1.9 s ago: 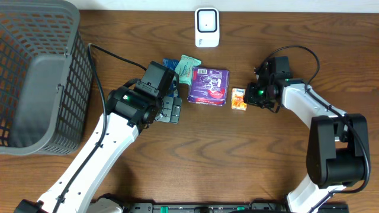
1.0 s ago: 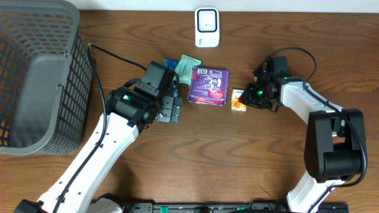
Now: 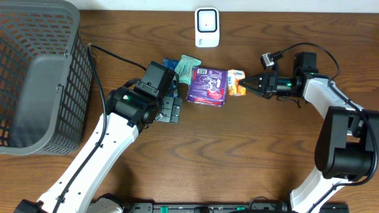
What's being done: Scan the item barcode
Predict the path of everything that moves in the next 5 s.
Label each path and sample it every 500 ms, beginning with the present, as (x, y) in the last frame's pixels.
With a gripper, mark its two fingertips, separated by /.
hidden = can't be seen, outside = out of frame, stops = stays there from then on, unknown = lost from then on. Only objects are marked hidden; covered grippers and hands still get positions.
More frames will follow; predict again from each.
small orange packet: (236, 83) (259, 79) (285, 77) (312, 83) (299, 87) stops
purple and red soft pack: (208, 86) (208, 86) (208, 86) (208, 86) (208, 86) (208, 86) (208, 86) (211, 87) (217, 87) (233, 87) (249, 86)
right gripper: (239, 82)/(241, 84) (262, 78)/(265, 81) (288, 77)/(292, 80) (313, 83)/(316, 87) (297, 84)/(301, 88) (273, 68)/(288, 74) (229, 79)/(251, 86) (222, 86)/(238, 92) (226, 89)/(234, 93) (231, 86)/(237, 92) (236, 83)/(239, 90)

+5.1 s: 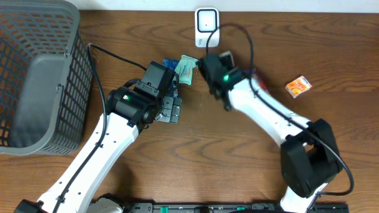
purple and red soft pack: (246, 88) (239, 93) (239, 93) (237, 98) (235, 101) (234, 102) (233, 99) (231, 87) (224, 62) (213, 18) (253, 19)
right gripper: (224, 77)/(232, 95) (250, 77)/(274, 79) (245, 91)/(266, 95) (243, 101)/(258, 104) (241, 96)/(260, 101) (238, 89)/(261, 95) (234, 93)/(246, 97) (235, 83)/(243, 87) (233, 59)/(238, 64) (223, 15)/(228, 22) (263, 15)/(268, 21)

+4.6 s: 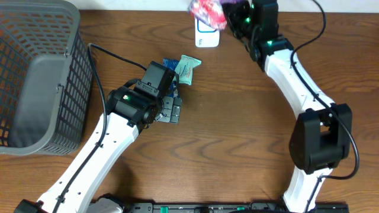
small orange packet: hidden hidden hidden (298, 87) (298, 87) (298, 87) (291, 85) (270, 78) (248, 72) (229, 64) (217, 46)
purple and red soft pack: (210, 9) (264, 21) (317, 33) (358, 53) (377, 79) stops
right gripper: (221, 6)/(226, 13) (274, 17)/(278, 23) (326, 28)/(330, 34) (354, 44)/(364, 53) (340, 65)/(361, 82) (310, 77)/(325, 95) (298, 85)/(305, 95) (274, 81)/(279, 88) (249, 76)/(253, 80) (230, 68)/(232, 71) (218, 51)/(221, 54)

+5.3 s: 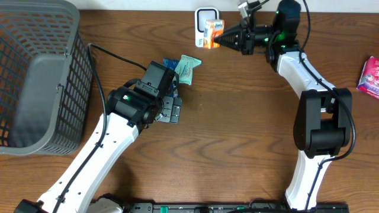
small orange packet: (213, 34) (213, 28) (214, 12) hidden hidden hidden hidden (346, 68) stops
right gripper: (214, 38)/(216, 41) (214, 34)/(216, 36) (213, 19)/(216, 22) (216, 13)/(220, 15) (220, 7)/(224, 8) (231, 6)/(237, 7) (272, 26)/(285, 32) (312, 46)/(334, 57) (276, 50)/(297, 63) (212, 58)/(231, 68) (187, 65)/(204, 73)

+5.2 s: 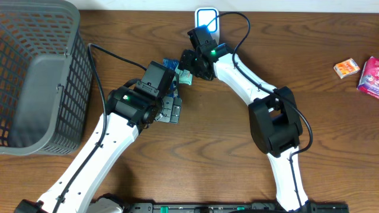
mint green wipes packet: (186, 70) (193, 78) (206, 84) (205, 84) (205, 84) (205, 84) (205, 84) (205, 84) (205, 84) (216, 81) (236, 77)
right gripper: (181, 67)/(195, 75) (191, 77)/(199, 81) (209, 82)/(221, 86) (210, 74)/(229, 75) (210, 80)/(225, 82) (213, 82)/(227, 84) (206, 80)/(221, 82) (201, 84)/(214, 85) (203, 83)/(214, 85) (212, 79)/(220, 81) (224, 75)/(231, 78)

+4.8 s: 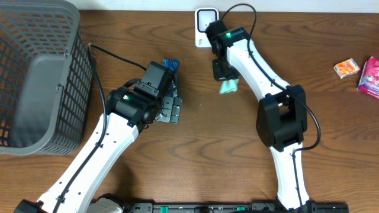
mint green wipes packet: (230, 79) (242, 74) (239, 81) (236, 85) (234, 88) (232, 90) (232, 90) (233, 90) (233, 91) (229, 93) (228, 93)
right gripper: (221, 77)/(230, 78) (227, 72)/(232, 77) (206, 82)/(224, 80) (210, 81)/(230, 78) (220, 77)/(238, 76) (228, 75)/(244, 76) (222, 83)/(239, 84) (223, 74)/(252, 75) (237, 78)/(257, 80) (230, 87)/(246, 89) (233, 82)/(254, 86)

